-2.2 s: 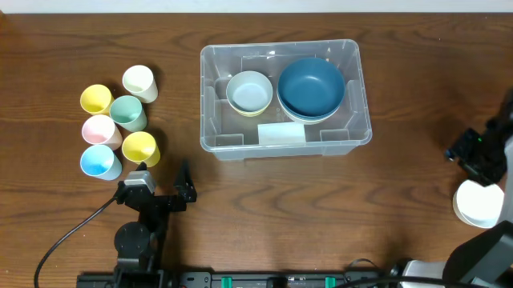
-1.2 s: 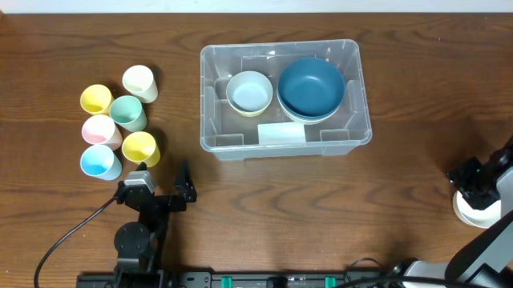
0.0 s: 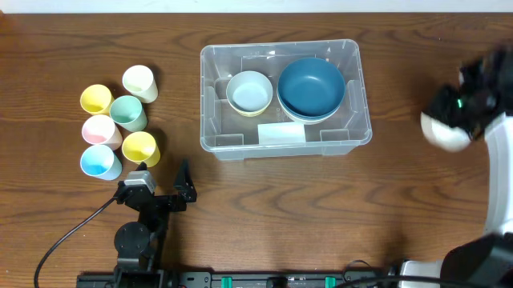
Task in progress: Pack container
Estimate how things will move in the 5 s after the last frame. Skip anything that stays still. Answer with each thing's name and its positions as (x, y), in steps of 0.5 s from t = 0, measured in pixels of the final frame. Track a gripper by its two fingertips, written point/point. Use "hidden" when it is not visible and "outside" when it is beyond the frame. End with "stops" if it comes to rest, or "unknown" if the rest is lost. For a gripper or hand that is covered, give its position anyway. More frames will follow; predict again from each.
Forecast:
small white bowl: (446, 130) (295, 46) (267, 71) (252, 87) (249, 90) stops
robot's left gripper: (145, 163)/(184, 161) (145, 163)/(184, 161) (145, 163)/(184, 161) (145, 163)/(184, 161) (145, 163)/(184, 161) (145, 163)/(184, 161) (145, 163)/(184, 161) (146, 174)/(185, 170) (130, 152)/(176, 142) (151, 166)/(192, 160) (145, 140)/(186, 140)
robot's right gripper: (428, 106)/(428, 106) (277, 58)/(277, 58) (237, 98)/(237, 98) (227, 111)/(246, 93) (232, 107)/(264, 81) (389, 47)/(441, 51) (447, 54)/(499, 69) stops

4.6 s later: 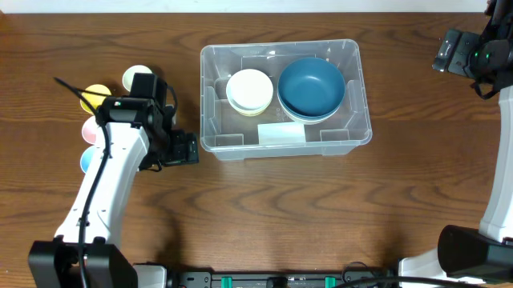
yellow cup: hidden (141, 149) (144, 150) (148, 152) (159, 138) (208, 103) (264, 102) (283, 122) (285, 131) (286, 136) (293, 136)
robot's left gripper: (152, 162)/(193, 158) (142, 139)/(183, 139) (143, 148)/(173, 145) (163, 149)/(164, 149) (159, 138)/(159, 138) (221, 110)/(222, 110) (278, 103)/(279, 104) (293, 126)/(294, 127) (293, 138)/(294, 139) (283, 135)/(303, 143) (295, 125)/(298, 126)

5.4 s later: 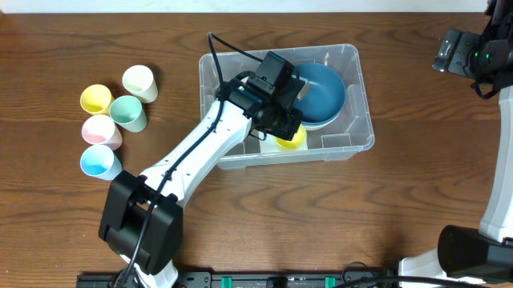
mint green cup: (128, 114) (128, 114) (128, 114) (127, 116) (126, 120) (148, 103) hidden hidden hidden (285, 132) (285, 132)
pink cup: (102, 132) (102, 132) (102, 132) (102, 132) hidden (90, 136) stops
robot's left gripper: (290, 126)/(296, 129) (190, 75)/(203, 74) (139, 90)/(152, 87) (130, 112)/(142, 110) (137, 124)/(138, 124) (160, 105)/(161, 105) (238, 102)/(239, 103) (283, 124)/(284, 124) (299, 136)/(299, 136) (286, 125)/(305, 139) (168, 50)/(195, 52)

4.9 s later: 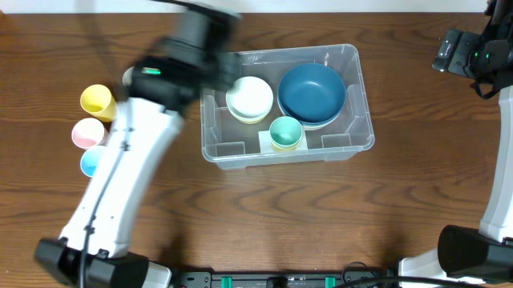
white cup: (140, 84) (140, 84) (140, 84) (141, 87) (143, 94) hidden hidden hidden (284, 129) stops
robot's left gripper: (204, 56)/(231, 63) (138, 61)/(163, 61) (146, 82)/(168, 82) (155, 91)/(158, 91) (161, 93)/(161, 92) (236, 84)/(237, 84) (289, 117)/(289, 118) (295, 131)/(303, 137) (275, 117)/(288, 124) (124, 68)/(151, 65) (100, 97)/(122, 91)

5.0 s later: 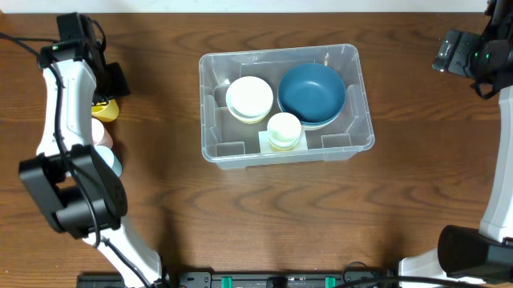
yellow cup: (99, 102) (100, 103) (101, 107) (118, 106) hidden (230, 126) (228, 137) (228, 151) (230, 154) hidden hidden
robot's left gripper: (100, 97)/(122, 91) (108, 104)/(128, 98) (113, 104)/(117, 102) (128, 106)/(129, 106) (171, 65)/(172, 65) (239, 112)/(240, 113) (244, 143)/(245, 143) (239, 151)/(249, 155) (229, 144)/(247, 149) (228, 145)/(249, 152) (250, 192)/(270, 202)

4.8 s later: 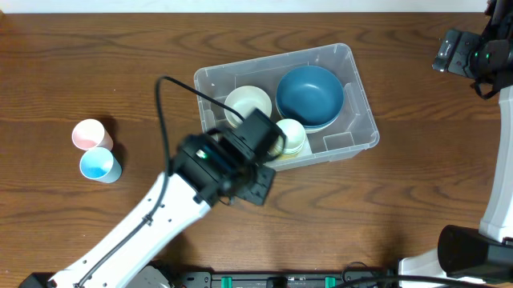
small white bowl: (248, 107) (248, 107) (248, 102) (247, 96) stops
yellow cup: (289, 143) (289, 143) (284, 139) (278, 134) stops
mint green cup: (289, 139) (289, 139) (284, 135) (278, 131) stops
white cup: (289, 135) (289, 135) (284, 132) (278, 128) stops
yellow cup: hidden (233, 150) (229, 143) (224, 135) stops
light blue cup: (100, 165) (100, 165) (100, 165) (100, 165) (100, 165) (100, 165) (100, 165) (110, 165) (144, 148) (183, 126) (207, 113)
robot's left gripper: (247, 178)/(267, 188) (242, 190)/(261, 198) (228, 176)/(247, 183) (213, 163)/(233, 167) (174, 135)/(201, 135) (70, 156)/(103, 133) (93, 168)/(123, 149) (124, 160)/(127, 159) (152, 148)/(153, 148) (170, 114)/(171, 114) (233, 125)/(234, 125)

